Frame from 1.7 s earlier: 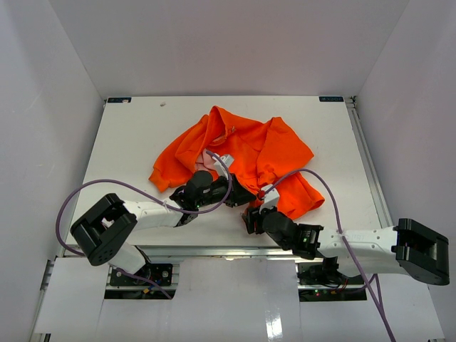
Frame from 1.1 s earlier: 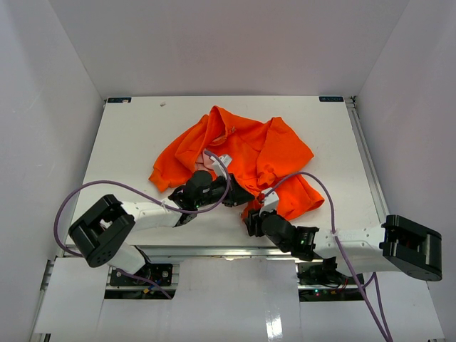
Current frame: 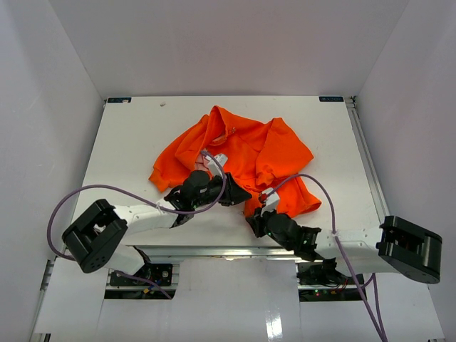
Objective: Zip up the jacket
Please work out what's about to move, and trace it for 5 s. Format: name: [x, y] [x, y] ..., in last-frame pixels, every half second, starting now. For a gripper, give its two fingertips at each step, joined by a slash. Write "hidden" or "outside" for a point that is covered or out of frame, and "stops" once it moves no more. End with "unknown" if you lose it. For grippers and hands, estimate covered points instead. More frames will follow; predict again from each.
orange jacket: [240, 162] [237, 164] [235, 168] stops
robot's left gripper: [249, 194]/[250, 194] [225, 179]/[234, 180] [208, 192]/[217, 193] [227, 205]/[229, 211] [236, 213]/[238, 220] [238, 215]/[240, 221] [243, 221]/[243, 222] [244, 213]/[244, 213] [244, 211]/[244, 211] stops
robot's right gripper: [247, 217]/[247, 217] [248, 212]/[248, 212] [243, 225]/[243, 225] [242, 230]/[242, 230] [241, 230]/[241, 230] [241, 231]/[241, 231] [239, 231]/[241, 228] [243, 218]/[249, 211] [242, 222]/[246, 218] [239, 220]/[242, 217] [241, 217]/[241, 217]

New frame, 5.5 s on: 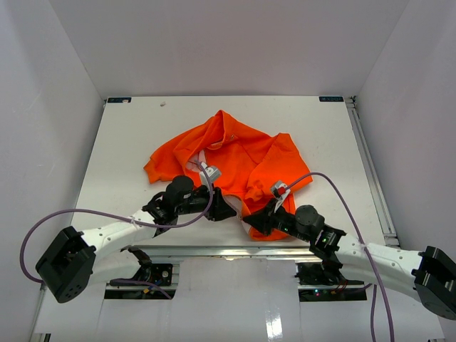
orange jacket: [234, 171] [234, 171] [234, 171] [234, 171] [235, 170] [235, 170] [235, 170] [223, 175] [217, 167] [214, 170] [211, 169]
robot's left gripper: [233, 209]/[236, 212] [236, 213]/[238, 215] [239, 215]/[241, 217] [231, 205]/[235, 208] [197, 187]/[206, 187] [187, 178]/[197, 176] [185, 170]/[185, 170] [170, 141]/[170, 141] [197, 114]/[208, 113] [180, 155]/[192, 158] [184, 196]/[196, 204]
robot's right gripper: [243, 217]/[243, 217] [243, 217]/[243, 217] [242, 219]/[242, 219] [246, 217]/[246, 217] [260, 207]/[260, 207] [262, 207]/[262, 207] [262, 207]/[262, 207] [262, 207]/[262, 207] [261, 208]/[261, 208] [255, 209]/[255, 209] [252, 211]/[252, 211]

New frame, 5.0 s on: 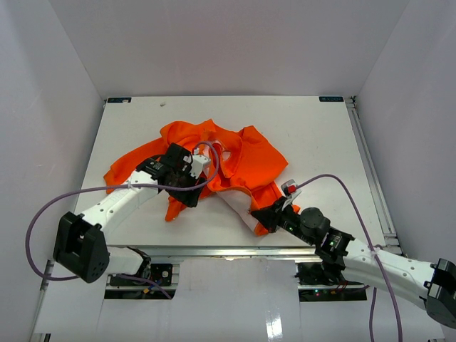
robot's left gripper: [184, 196]/[196, 205] [171, 196]/[182, 204] [185, 209]/[185, 209] [198, 184]/[198, 184] [192, 183]/[201, 182] [176, 192]/[187, 193] [179, 196]/[187, 199] [179, 198]/[190, 202] [183, 200]/[183, 200] [206, 176]/[206, 176] [214, 198]/[214, 198]
robot's right gripper: [252, 212]/[252, 212] [252, 213]/[252, 213] [253, 213]/[253, 213] [253, 214]/[253, 214] [253, 214]/[253, 214] [253, 213]/[253, 213] [253, 213]/[253, 213] [254, 212]/[254, 212] [254, 212]/[254, 212] [254, 214]/[254, 214] [244, 206]/[244, 206]

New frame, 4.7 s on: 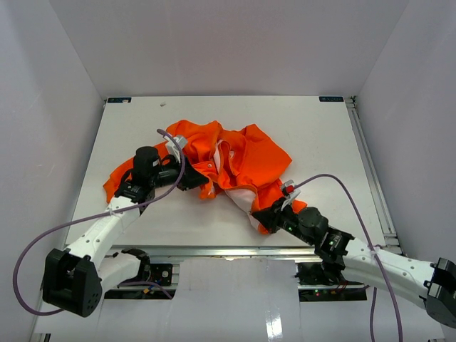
orange jacket: [213, 168] [211, 173] [210, 175] [210, 176] [209, 176] [209, 176] [209, 175] [209, 172] [213, 150] [216, 129] [214, 134]
robot's left gripper: [208, 179]/[208, 179] [219, 204]/[219, 204] [217, 195]/[217, 195] [215, 204]/[218, 206] [207, 216]/[215, 217] [197, 216]/[209, 218] [196, 202]/[210, 205] [206, 214]/[206, 214] [221, 162]/[221, 162] [207, 162]/[210, 162] [199, 172]/[211, 171]
robot's right gripper: [253, 213]/[253, 213] [241, 208]/[241, 208] [233, 213]/[233, 213] [236, 212]/[236, 212] [241, 210]/[241, 210] [246, 211]/[246, 211] [246, 211]/[246, 211] [251, 206]/[251, 206] [250, 179]/[250, 179] [247, 166]/[247, 166] [247, 176]/[247, 176]

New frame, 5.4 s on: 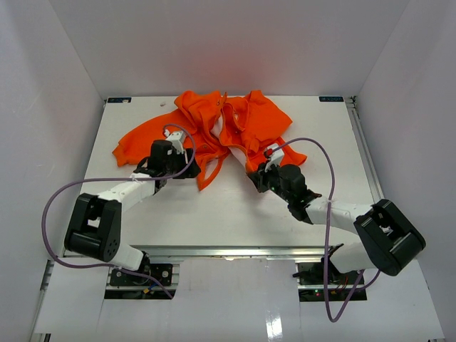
orange jacket: [213, 135] [213, 136] [213, 136] [213, 137] [212, 145] [210, 152] [209, 157] stops
robot's left gripper: [185, 169]/[199, 170] [190, 181]/[200, 182] [194, 180]/[202, 181] [205, 186]/[205, 186] [214, 180]/[214, 180] [217, 184]/[217, 184] [218, 190]/[218, 190] [215, 192]/[215, 192] [214, 183]/[214, 183] stops
robot's right gripper: [248, 174]/[248, 174] [250, 175]/[250, 175] [250, 175]/[250, 175] [250, 175]/[250, 175] [238, 186]/[238, 186] [229, 195]/[229, 195] [227, 199]/[227, 199] [227, 198]/[227, 198] [226, 199]/[226, 199] [225, 198]/[225, 198] [223, 192]/[223, 192]

